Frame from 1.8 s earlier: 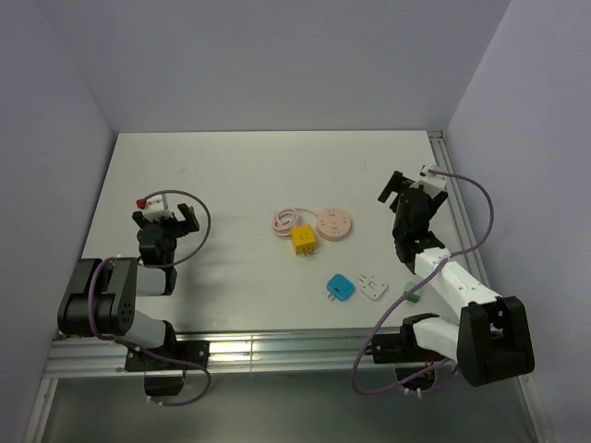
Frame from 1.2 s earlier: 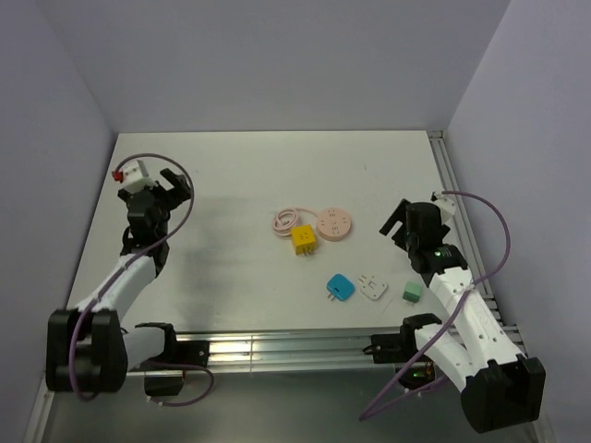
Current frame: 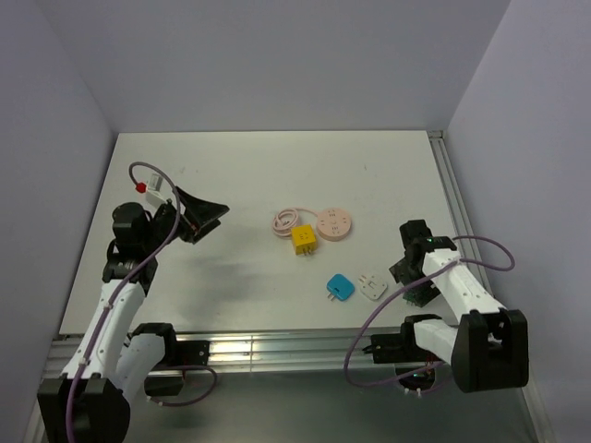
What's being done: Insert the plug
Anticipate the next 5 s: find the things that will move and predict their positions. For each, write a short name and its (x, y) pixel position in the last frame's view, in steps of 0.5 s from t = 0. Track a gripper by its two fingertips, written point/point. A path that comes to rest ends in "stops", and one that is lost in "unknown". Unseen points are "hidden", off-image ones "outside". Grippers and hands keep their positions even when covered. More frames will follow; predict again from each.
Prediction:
green plug: (412, 293) (411, 289) (404, 274) (385, 253) (344, 243) (322, 237) (318, 234) (316, 233) (313, 232) (308, 236) (301, 241)
robot's left gripper: (218, 222)/(227, 208) (213, 218)/(221, 212) (218, 219)/(223, 217) (255, 236)/(262, 236) (286, 243)/(297, 248) (295, 241)/(313, 249) (299, 236)/(317, 245) (297, 236)/(318, 246) (290, 245)/(307, 259) (298, 241)/(316, 256) (302, 240)/(310, 246)
robot's right gripper: (400, 283)/(418, 304) (403, 287)/(416, 300) (396, 271)/(409, 282) (377, 249)/(390, 258) (331, 243)/(341, 253) (317, 236)/(323, 250) (310, 237)/(315, 251) (309, 236)/(315, 251) (307, 234)/(311, 249) (297, 238)/(303, 253) (293, 242)/(298, 257)

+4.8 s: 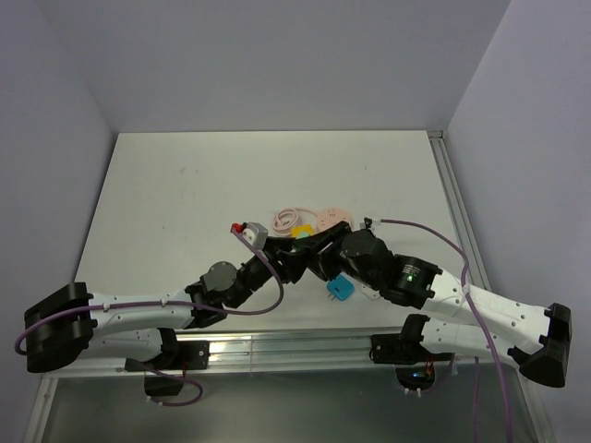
green plug: (304, 240) (294, 246) (284, 254) (277, 259) (277, 269) (276, 279) (275, 281) (277, 274) (293, 251) (305, 233) (303, 232)
robot's left gripper: (300, 239)/(315, 249) (299, 241)/(306, 246) (284, 252)/(287, 258) (280, 259)/(283, 266) (279, 264)/(282, 271) (281, 279)/(280, 286) (281, 282)/(279, 289) (276, 267)/(274, 290) (228, 250)/(239, 254) (238, 254)/(256, 256) (237, 252)/(255, 257)
robot's right gripper: (294, 242)/(300, 257) (289, 235)/(302, 255) (301, 247)/(322, 246) (277, 269)/(298, 269) (279, 268)/(298, 262) (286, 284)/(290, 273) (279, 288)/(282, 278) (279, 282)/(282, 276) (294, 238)/(302, 236) (301, 234)/(310, 233) (301, 233)/(309, 232)

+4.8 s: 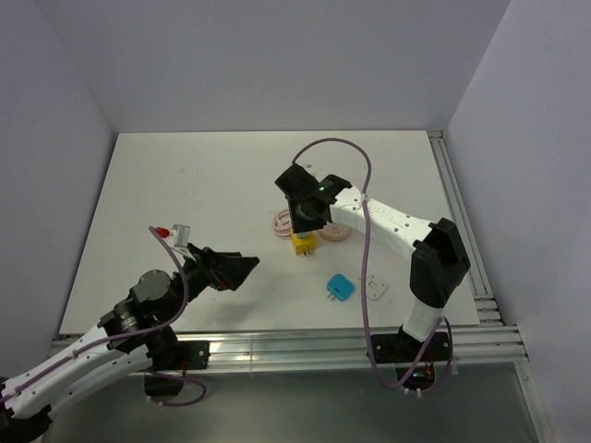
yellow cube socket: (304, 239) (304, 239) (303, 240) (300, 236) (294, 231) (287, 226) stops
robot's left gripper: (239, 253)/(257, 257) (237, 252)/(254, 257) (236, 252)/(253, 257) (236, 252)/(253, 257) (233, 253)/(249, 258) (233, 255)/(250, 261) (231, 256)/(248, 262) (239, 259)/(258, 261) (252, 229)/(271, 225) (267, 215)/(275, 212) (277, 210)/(284, 208)
robot's right gripper: (299, 230)/(308, 229) (302, 235)/(310, 233) (299, 235)/(308, 233) (298, 233)/(306, 231) (287, 225)/(295, 223) (290, 231)/(298, 228) (315, 247)/(315, 247) (317, 239)/(321, 238) (303, 243)/(319, 238) (298, 234)/(314, 229) (300, 235)/(315, 230)

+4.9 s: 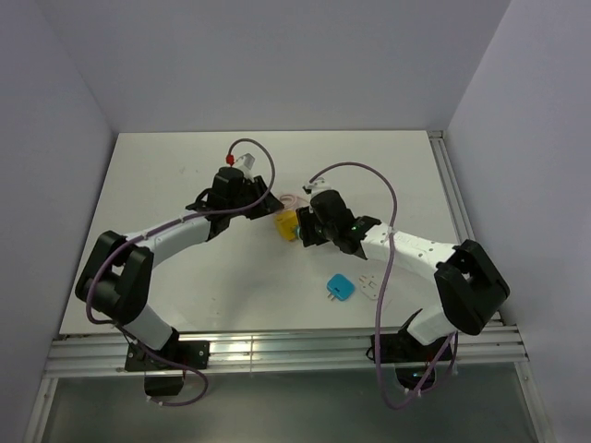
green plug: (302, 232) (301, 232) (296, 229) (296, 231) (295, 240) (293, 251) hidden hidden hidden hidden hidden
yellow cube socket: (287, 225) (288, 225) (288, 225) (289, 231) (296, 254) (291, 258) (289, 257) (288, 257) (288, 257) hidden hidden
robot's left gripper: (275, 208)/(282, 206) (281, 213)/(288, 211) (285, 214)/(290, 212) (286, 220)/(289, 218) (283, 245)/(287, 243) (276, 246)/(282, 243) (279, 244)/(282, 242) (279, 244)/(282, 242) stops
robot's right gripper: (301, 235)/(316, 229) (300, 238)/(312, 234) (297, 234)/(305, 231) (299, 234)/(307, 231) (294, 234)/(302, 231) (295, 252)/(303, 248) (292, 254)/(300, 250) (289, 253)/(297, 248) (288, 254)/(296, 250) (283, 250)/(291, 246) (283, 251)/(291, 247)

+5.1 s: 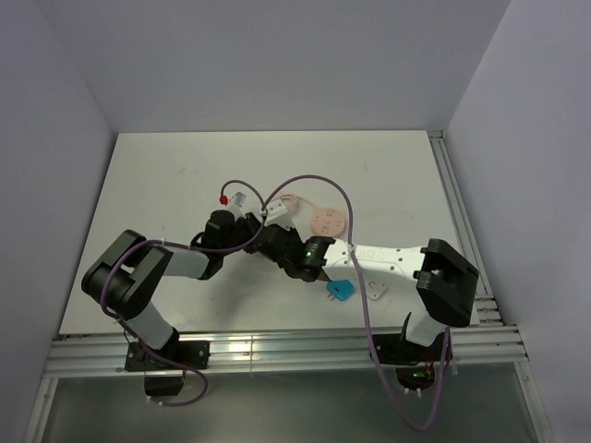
white plug adapter: (373, 288) (373, 288) (373, 288) (373, 288) (373, 288) (373, 288) (372, 287) (371, 286) (370, 286) (368, 283) (355, 278)
robot's left gripper: (278, 239)/(281, 238) (258, 237)/(278, 227) (225, 223)/(244, 211) (231, 243)/(246, 231) (234, 247)/(246, 238) (234, 249)/(246, 241) (234, 249)/(245, 241) (234, 251)/(246, 243) (235, 251)/(246, 244) (235, 252)/(246, 245) (242, 258)/(252, 254)
robot's right gripper: (282, 250)/(290, 246) (273, 239)/(297, 228) (340, 260)/(364, 261) (362, 269)/(381, 281) (367, 284)/(386, 298) (367, 281)/(388, 297) (367, 279)/(388, 294) (365, 276)/(385, 291) (365, 277)/(386, 292) (363, 276)/(380, 288) (356, 261)/(374, 269)

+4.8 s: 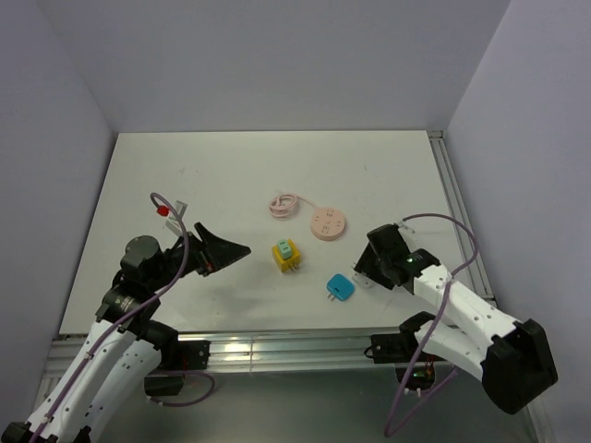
white plug adapter: (364, 277) (336, 279) (309, 302) (288, 338) (279, 353) (279, 353) (279, 353) hidden hidden (297, 320) (297, 319)
robot's left gripper: (238, 254)/(249, 248) (261, 269)/(269, 269) (286, 288)/(296, 290) (263, 274)/(279, 273) (236, 269)/(251, 265) (233, 271)/(248, 267) (233, 272)/(248, 268) (233, 272)/(248, 269) (233, 273)/(248, 269) (256, 286)/(271, 285) (276, 296)/(287, 296)
robot's right gripper: (358, 268)/(376, 279) (340, 263)/(356, 265) (311, 296)/(313, 294) (304, 308)/(312, 304) (275, 342)/(295, 337) (264, 353)/(291, 346) (261, 361)/(293, 350) (266, 362)/(295, 350) (275, 357)/(297, 348) (290, 332)/(308, 318) (290, 331)/(306, 312)

